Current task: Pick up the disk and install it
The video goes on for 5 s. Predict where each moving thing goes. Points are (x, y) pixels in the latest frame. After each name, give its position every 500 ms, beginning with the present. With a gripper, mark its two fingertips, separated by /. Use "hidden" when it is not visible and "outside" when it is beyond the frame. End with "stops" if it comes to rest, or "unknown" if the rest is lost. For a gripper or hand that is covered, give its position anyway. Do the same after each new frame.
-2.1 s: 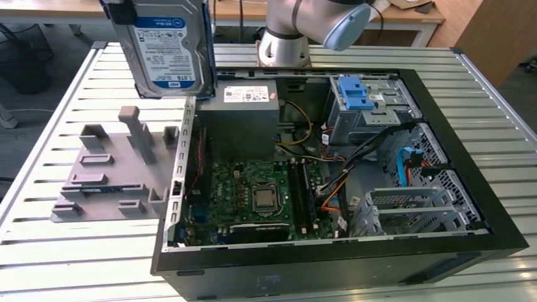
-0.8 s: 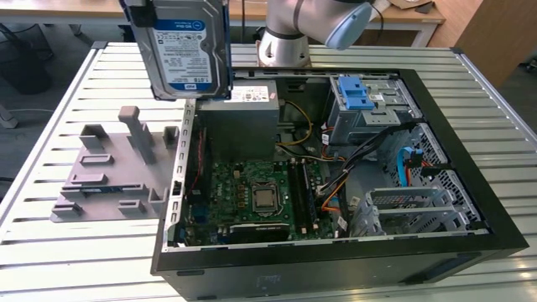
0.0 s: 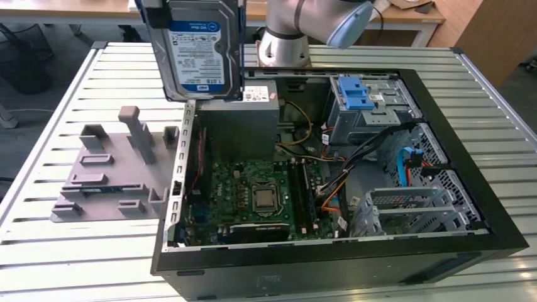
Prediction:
hard disk in blue caddy: (197, 46) (204, 47) (206, 48) (206, 47) (206, 47) (206, 46) (210, 46) (215, 46) (223, 46) (232, 46) (242, 46)
gripper: (168, 15)/(164, 26) (176, 16)/(173, 27) (177, 16)/(173, 27) (177, 16)/(174, 27) (178, 15)/(174, 26) (178, 14)/(174, 26) (179, 14)/(176, 26) (186, 14)/(183, 26) (194, 15)/(191, 26) (203, 15)/(201, 26) (214, 15)/(213, 27)

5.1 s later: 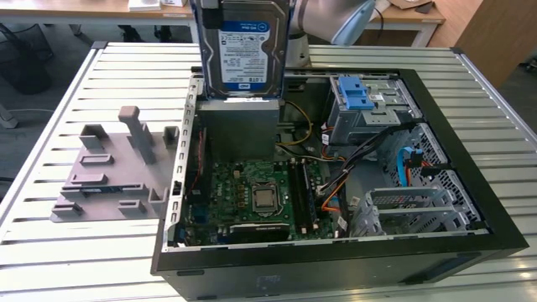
hard disk in blue caddy: (244, 46) (255, 46) (265, 46) (274, 47) (275, 47) (276, 47) (277, 47) (280, 48) (281, 49) stops
gripper: (217, 15)/(215, 27) (227, 16)/(227, 27) (238, 16)/(238, 27) (249, 16)/(249, 27) (251, 16)/(251, 28) (251, 16)/(251, 28) (251, 16)/(251, 28) (253, 16)/(254, 28) (254, 20)/(254, 31) stops

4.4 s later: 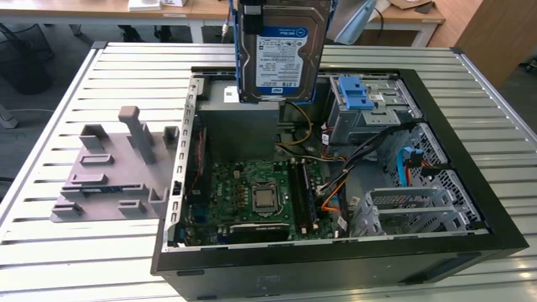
hard disk in blue caddy: (281, 51) (281, 52) (282, 53) (282, 55) (284, 57) (288, 60) (293, 64) (297, 67) (299, 71) (301, 77) (306, 83)
gripper: (254, 21)/(254, 32) (254, 21)/(254, 32) (254, 21)/(254, 32) (254, 22)/(254, 34) (254, 27)/(255, 39) (255, 31)/(255, 43) (257, 34)/(257, 47) (269, 35)/(270, 48) (271, 38)/(272, 51) (272, 46)/(273, 59) (273, 53)/(274, 67)

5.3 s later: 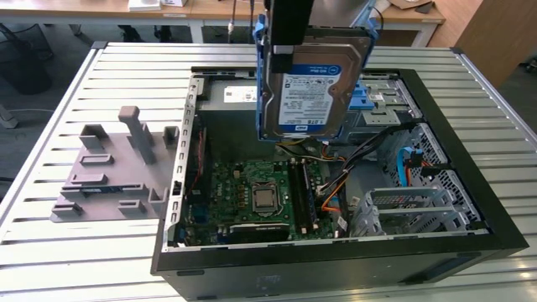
hard disk in blue caddy: (310, 87) (316, 94) (322, 101) (331, 106) (342, 111) (350, 116) (354, 122) (359, 129) (372, 134) (378, 138) (381, 139)
gripper: (280, 55)/(281, 70) (291, 58)/(294, 73) (293, 67)/(295, 83) (295, 77)/(298, 94) (308, 80)/(312, 98) (320, 83)/(325, 100) (323, 89)/(327, 107) (329, 96)/(334, 115) (342, 99)/(348, 118) (348, 105)/(355, 124) (349, 107)/(356, 126)

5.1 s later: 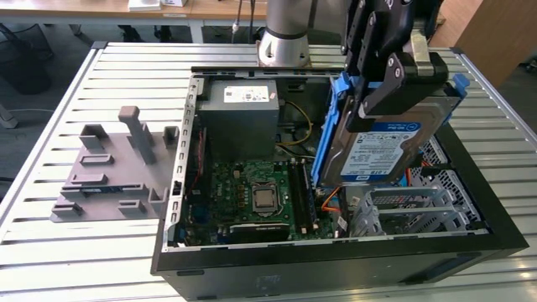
hard disk in blue caddy: (381, 139) (391, 143) (399, 148) (405, 153) (414, 154) (422, 156) (430, 157) (437, 158) (443, 159) stops
gripper: (349, 107)/(356, 126) (359, 112)/(366, 131) (374, 116)/(382, 136) (377, 121)/(385, 141) (386, 122)/(394, 142) (394, 125)/(404, 144) (402, 126)/(412, 146) (410, 127)/(421, 147) (418, 129)/(429, 149) stops

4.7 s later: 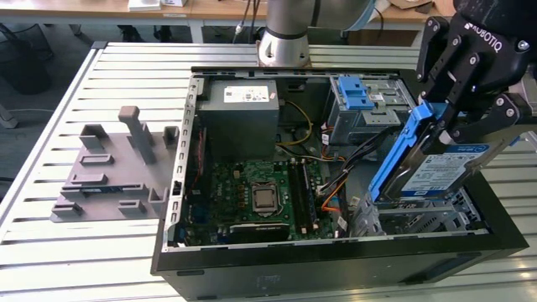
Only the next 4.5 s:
hard disk in blue caddy: (446, 159) (447, 159) (449, 161) (447, 163) (445, 164) (444, 165) (443, 167) (441, 168) (439, 170) (438, 172)
gripper: (420, 129)/(430, 149) (422, 131)/(432, 150) (424, 133)/(435, 152) (423, 135)/(434, 155) (422, 137)/(433, 156) (422, 138)/(432, 157) (421, 139)/(431, 158) (419, 142)/(429, 161) (418, 144)/(428, 162) (416, 145)/(426, 164)

